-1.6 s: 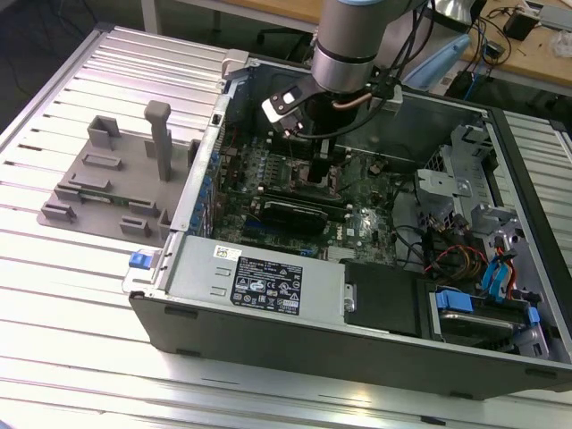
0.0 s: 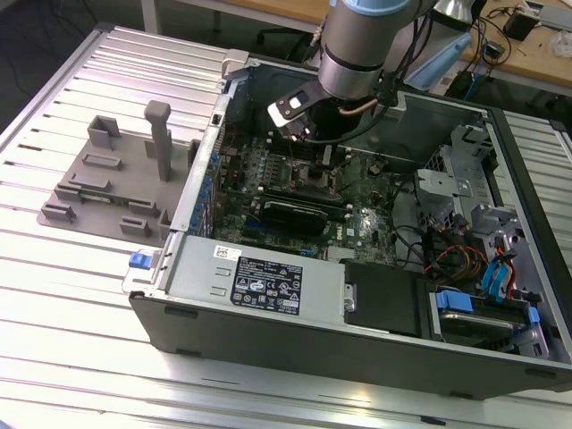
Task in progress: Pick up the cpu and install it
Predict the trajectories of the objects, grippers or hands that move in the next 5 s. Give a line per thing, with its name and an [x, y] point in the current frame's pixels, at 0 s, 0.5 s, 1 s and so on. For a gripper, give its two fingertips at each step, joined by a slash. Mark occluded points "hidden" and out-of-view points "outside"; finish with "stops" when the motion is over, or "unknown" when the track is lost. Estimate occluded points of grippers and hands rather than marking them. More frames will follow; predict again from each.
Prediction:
black robot gripper: [315, 177]/[316, 173] [314, 179]/[316, 174] [314, 180]/[316, 175] [314, 181]/[316, 176] [314, 181]/[316, 176] [314, 179]/[316, 175] [316, 173]/[318, 168] [322, 154]/[324, 150] stops

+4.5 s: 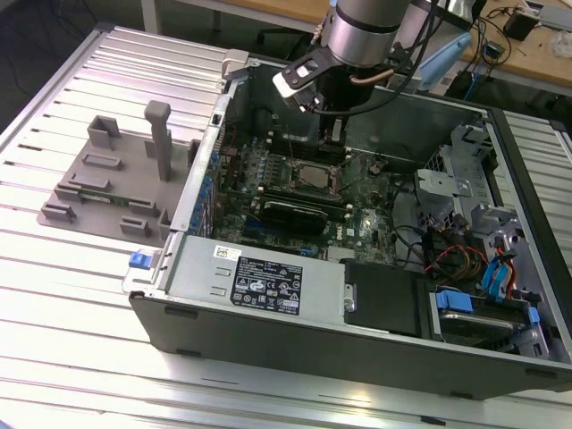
black robot gripper: [323, 152]/[324, 147] [323, 152]/[324, 147] [323, 152]/[324, 147] [324, 148]/[326, 144] [326, 145]/[328, 140] [332, 147]/[333, 142] [342, 149]/[344, 145] [355, 152]/[357, 147] [363, 154]/[365, 150] [372, 157]/[374, 153] [379, 160]/[381, 155]

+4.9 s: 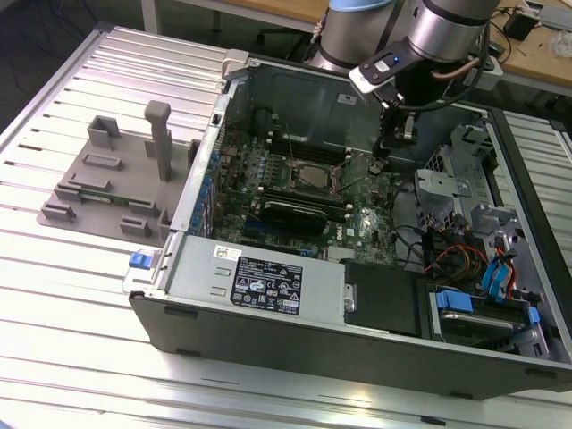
metal CPU socket lever: [352, 183] [352, 183] [352, 183] [352, 183] [352, 183] [352, 183] [348, 180] [343, 177] [341, 176] [339, 176] [333, 176]
black robot gripper: [379, 159]/[381, 155] [378, 162]/[380, 157] [377, 165]/[379, 160] [375, 170]/[377, 165] [373, 174]/[375, 170] [373, 175]/[375, 171] [365, 172]/[367, 168] [357, 170]/[359, 165] [354, 169]/[356, 164] [352, 168]/[353, 163] [349, 167]/[351, 163]

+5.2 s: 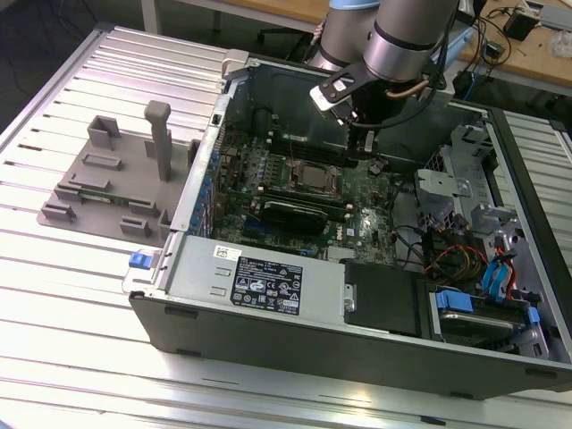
black robot gripper: [349, 167]/[351, 163] [347, 167]/[349, 163] [339, 168]/[341, 163] [327, 169]/[329, 164] [325, 169]/[327, 165] [323, 169]/[326, 165] stops

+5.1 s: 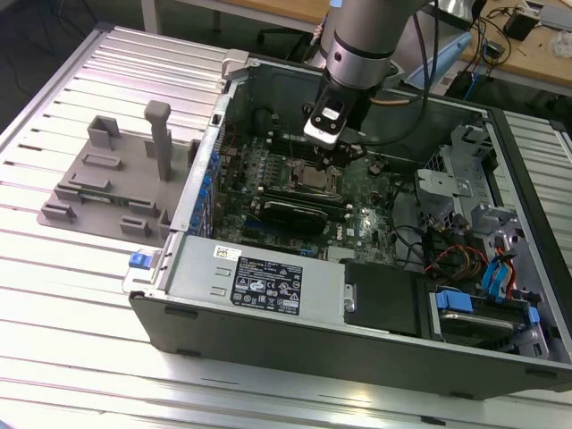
black robot gripper: [319, 170]/[323, 167] [318, 170]/[322, 168] [318, 170]/[322, 168] [317, 170]/[322, 169] [317, 170]/[322, 169] [317, 170]/[321, 170] [316, 170]/[321, 170] [316, 171]/[320, 171] [311, 171]/[316, 172] [307, 172]/[312, 173] [303, 173]/[307, 173]

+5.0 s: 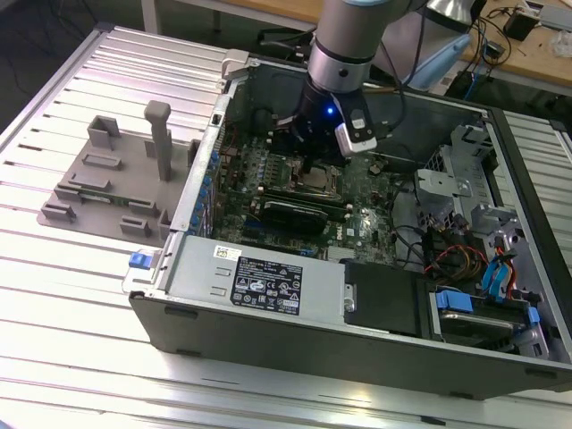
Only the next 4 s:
black robot gripper: [303, 173]/[307, 173] [299, 174]/[304, 175] [298, 176]/[302, 176] [296, 175]/[300, 176] [294, 174]/[299, 175] [290, 172]/[295, 173] [291, 165]/[296, 166] [295, 164]/[300, 165] [298, 164]/[302, 164]

